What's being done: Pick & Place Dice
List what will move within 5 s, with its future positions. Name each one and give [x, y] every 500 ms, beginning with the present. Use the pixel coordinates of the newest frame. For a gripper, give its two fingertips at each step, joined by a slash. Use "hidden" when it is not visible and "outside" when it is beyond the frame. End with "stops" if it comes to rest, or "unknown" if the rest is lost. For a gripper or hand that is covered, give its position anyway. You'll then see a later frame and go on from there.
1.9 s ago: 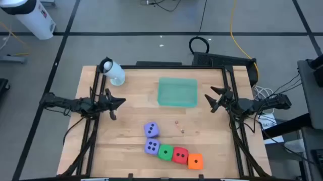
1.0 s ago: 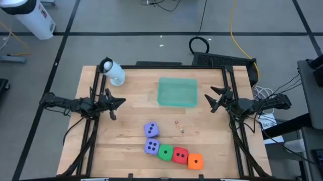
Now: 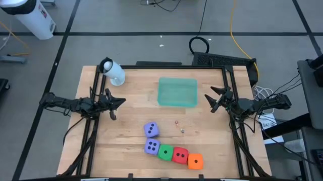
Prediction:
robot's right gripper: [204, 96]/[210, 89] [204, 96]/[210, 89] [204, 96]/[210, 89] [204, 96]/[210, 89] [204, 96]/[210, 89] [205, 96]/[210, 89] [204, 96]/[210, 89] [203, 98]/[208, 90] [202, 102]/[203, 101] [201, 106]/[201, 106] [197, 111]/[197, 111]

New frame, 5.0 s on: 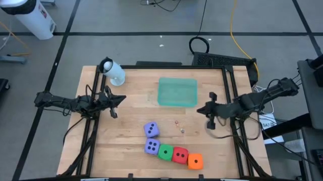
orange foam die: [195, 161] [195, 161] [195, 161] [195, 161] [195, 161] [195, 161] [195, 161] [195, 161] [194, 156] [191, 144] [184, 114]
robot's right gripper: [197, 111]/[197, 111] [198, 145]/[197, 132] [185, 151]/[186, 136] [193, 163]/[194, 148] [196, 167]/[196, 151] [198, 168]/[197, 152] [196, 170]/[195, 154] [196, 169]/[195, 153] [194, 162]/[194, 148] [194, 158]/[194, 144] [185, 116]/[186, 103]

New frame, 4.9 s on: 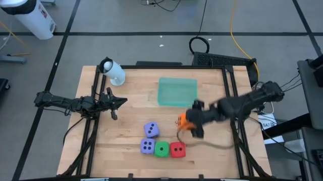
orange foam die: [186, 121] [174, 87] [165, 87] [172, 88] [180, 88] [183, 89] [183, 89] [183, 88] [183, 88] [184, 88] [185, 87]
translucent green tray: [177, 92] [177, 92] [172, 92] [171, 92] [170, 92] [171, 93] [172, 93] stops
robot's right gripper: [187, 126]/[188, 113] [174, 92]/[175, 81] [164, 91]/[164, 81] [170, 93]/[171, 83] [181, 93]/[182, 83] [181, 95]/[182, 84] [182, 95]/[183, 83] [177, 87]/[179, 75] [173, 88]/[173, 87] [181, 89]/[181, 89] [176, 86]/[176, 85]

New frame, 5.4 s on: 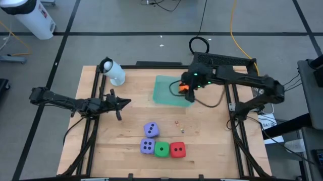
red foam die: [178, 150] [178, 150] [178, 150] [178, 150] [177, 150] [177, 150] [176, 146] [175, 140] [174, 135] [173, 112] [173, 84]
robot's right gripper: [179, 93]/[180, 86] [187, 115]/[187, 105] [184, 141]/[184, 134] [181, 151]/[180, 138] [180, 154]/[179, 140] [180, 157]/[178, 142] [178, 156]/[177, 141] [177, 151]/[177, 139] [178, 145]/[178, 132] [174, 100]/[176, 88] [173, 88]/[175, 78]

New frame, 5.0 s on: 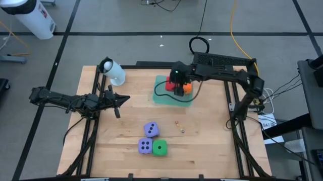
robot's left gripper: [130, 96]/[130, 97] [130, 96]/[130, 97] [130, 96]/[130, 97] [130, 96]/[130, 97] [130, 97]/[131, 98] [130, 97]/[131, 98] [137, 99]/[137, 99] [146, 94]/[146, 94] [151, 88]/[151, 88] [153, 91]/[153, 91] [156, 94]/[157, 95]
robot's right gripper: [173, 88]/[175, 78] [173, 85]/[174, 75] [174, 86]/[176, 76] [176, 88]/[178, 78] [176, 86]/[179, 75] [174, 85]/[177, 73] [187, 88]/[191, 82] [187, 99]/[187, 98] [190, 110]/[190, 110] [190, 106]/[190, 106] [194, 101]/[194, 101]

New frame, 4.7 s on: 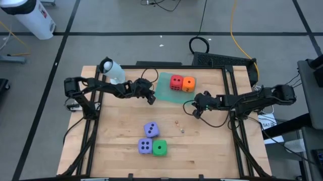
purple foam die: [151, 130] [151, 130] [151, 130] [151, 130] [151, 130] [151, 130] [151, 130] [151, 130] [152, 130] [152, 125] [150, 119]
robot's left gripper: [156, 92]/[156, 93] [156, 95]/[157, 95] [151, 97]/[152, 98] [145, 111]/[146, 114] [145, 117]/[145, 126] [149, 119]/[150, 133] [153, 120]/[155, 133] [151, 121]/[154, 134] [152, 124]/[154, 137] [150, 113]/[153, 126] [150, 110]/[152, 123]

